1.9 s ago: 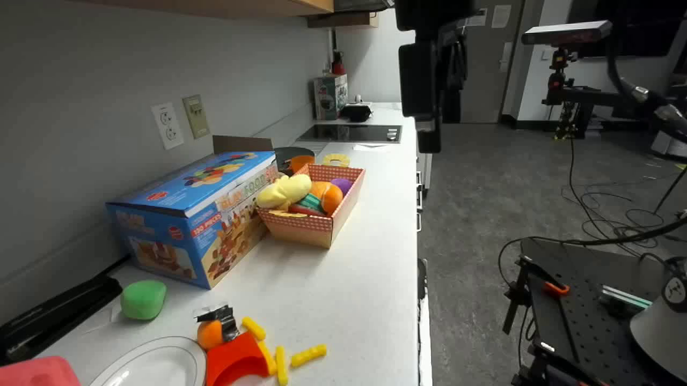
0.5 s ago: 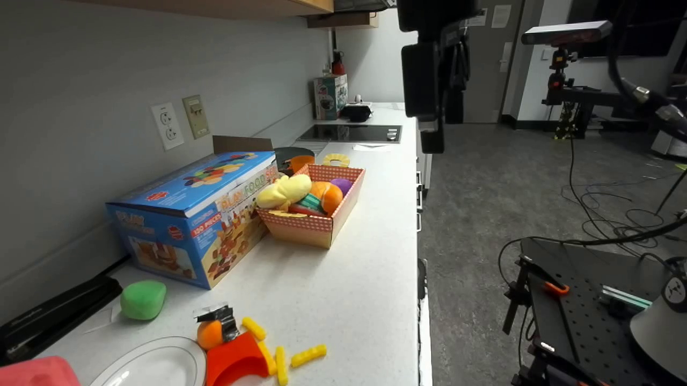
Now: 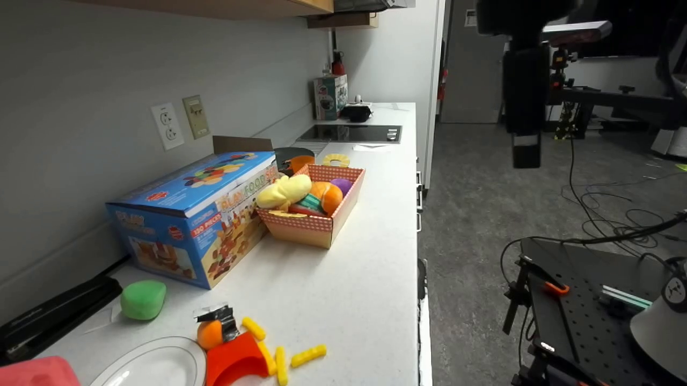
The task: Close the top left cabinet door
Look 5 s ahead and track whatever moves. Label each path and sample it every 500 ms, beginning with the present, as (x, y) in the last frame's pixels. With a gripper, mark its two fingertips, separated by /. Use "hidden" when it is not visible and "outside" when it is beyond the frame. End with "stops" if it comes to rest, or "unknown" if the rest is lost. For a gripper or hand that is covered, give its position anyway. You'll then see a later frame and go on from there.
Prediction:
black robot gripper: (526, 166)/(522, 130) (645, 173)/(620, 133) outside outside (649, 153)/(635, 120) (655, 153)/(640, 119) (642, 151)/(628, 116) (635, 152)/(623, 117) (622, 153)/(613, 118) (641, 157)/(617, 118) (648, 145)/(620, 111)

